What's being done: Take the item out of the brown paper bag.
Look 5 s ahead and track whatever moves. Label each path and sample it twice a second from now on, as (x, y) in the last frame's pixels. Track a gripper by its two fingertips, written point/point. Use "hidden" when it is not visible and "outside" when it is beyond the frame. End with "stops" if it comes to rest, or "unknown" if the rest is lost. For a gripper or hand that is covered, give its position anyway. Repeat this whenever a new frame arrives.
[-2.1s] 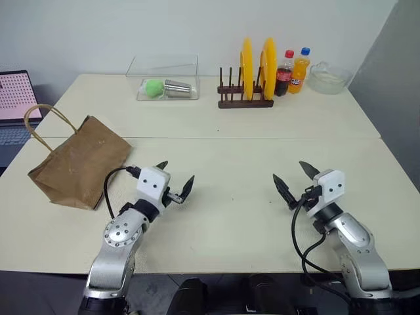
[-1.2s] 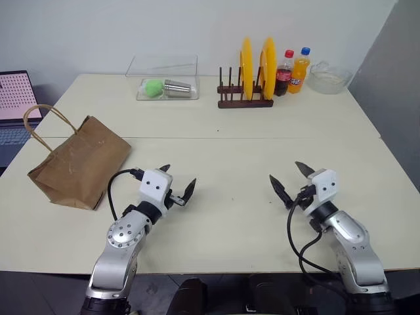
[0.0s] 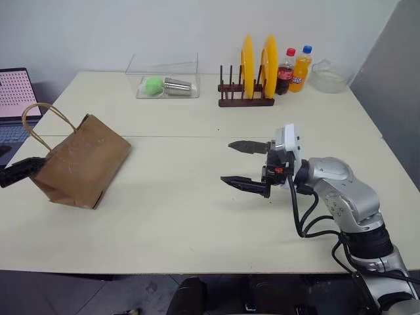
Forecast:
brown paper bag: (79, 161) (79, 161) (95, 154) (116, 146) (136, 137) (176, 135) (203, 134) (225, 132) stops
left gripper: (11, 147)/(47, 159) (38, 143)/(63, 152) (66, 139)/(85, 146) (94, 131)/(105, 136) (122, 123)/(125, 127) (165, 122)/(167, 125) (194, 122)/(197, 126) (213, 118)/(216, 124) (190, 93)/(196, 114) (184, 146)/(196, 167) (182, 152)/(203, 169)
right gripper: (228, 145)/(220, 178) (222, 138)/(214, 176) (225, 141)/(217, 179) (229, 145)/(222, 182) (233, 148)/(226, 186) (245, 157)/(231, 191) (253, 162)/(235, 193) (260, 164)/(238, 192) (258, 153)/(238, 182) (269, 97)/(261, 108) (253, 105)/(250, 110)

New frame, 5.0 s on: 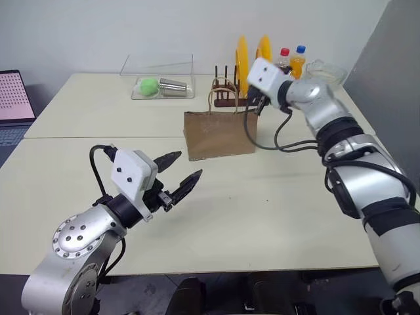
brown paper bag: (222, 132) (226, 146) (231, 163) (234, 174) (234, 174) (234, 174) (234, 171) (235, 164) (233, 157) (230, 150) (228, 146)
left gripper: (182, 152)/(203, 169) (186, 159)/(202, 180) (188, 167)/(200, 192) (201, 177)/(205, 214) (236, 193)/(230, 224) (256, 198)/(252, 212) (260, 183)/(258, 187) (258, 164)/(257, 168) (257, 143)/(256, 147) (251, 110)/(250, 113) (244, 83)/(243, 87)
right gripper: (253, 105)/(250, 110) (252, 127)/(249, 132) (254, 144)/(251, 148) (257, 179)/(255, 189) (258, 212)/(253, 244) (262, 220)/(255, 252) (252, 218)/(247, 250) (238, 207)/(235, 231) (229, 208)/(228, 219) (226, 210)/(226, 214) (225, 211)/(225, 214)

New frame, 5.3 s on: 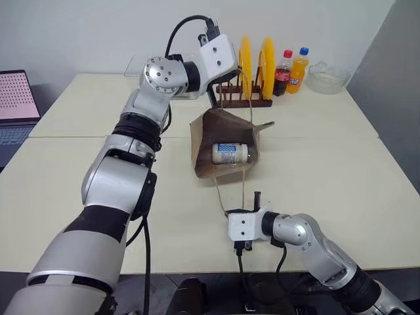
brown paper bag: (226, 143) (225, 142) (225, 152) (223, 156) (223, 156) (223, 154) (222, 151) (220, 146) (226, 142) (219, 142) (219, 142)
white jar with blue label: (230, 154) (228, 153) (227, 155) (225, 157) (225, 157) (226, 156) (224, 154) (220, 149) (293, 103) (307, 148) (304, 156)
left gripper: (240, 68)/(240, 71) (240, 64)/(239, 67) (246, 84)/(246, 88) (250, 90)/(249, 94) (250, 87)/(249, 91) (249, 87)/(248, 91) (243, 88)/(243, 93) (228, 81)/(227, 85) (226, 81)/(226, 85) (230, 81)/(230, 86) (231, 82)/(231, 87)
right gripper: (225, 211)/(225, 215) (226, 210)/(225, 215) (235, 200)/(233, 216) (226, 161)/(222, 187) (218, 146)/(215, 171) (218, 146)/(215, 168) (217, 144)/(215, 165) (215, 138)/(213, 162) (292, 85)/(281, 116) (305, 137)/(297, 156) (304, 143)/(296, 166)

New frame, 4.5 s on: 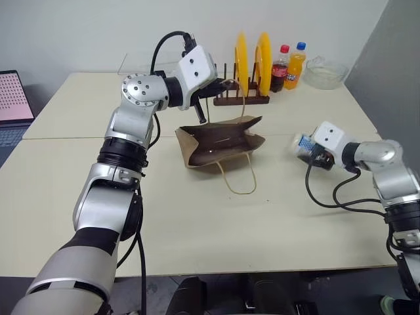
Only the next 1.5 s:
white jar with blue label: (307, 148) (304, 156) (304, 160) (302, 167)
left gripper: (230, 81)/(230, 86) (231, 82)/(231, 87) (231, 76)/(230, 81) (218, 68)/(221, 90)
right gripper: (305, 137)/(297, 156) (304, 143)/(296, 166) (313, 130)/(301, 160) (282, 137)/(258, 164)

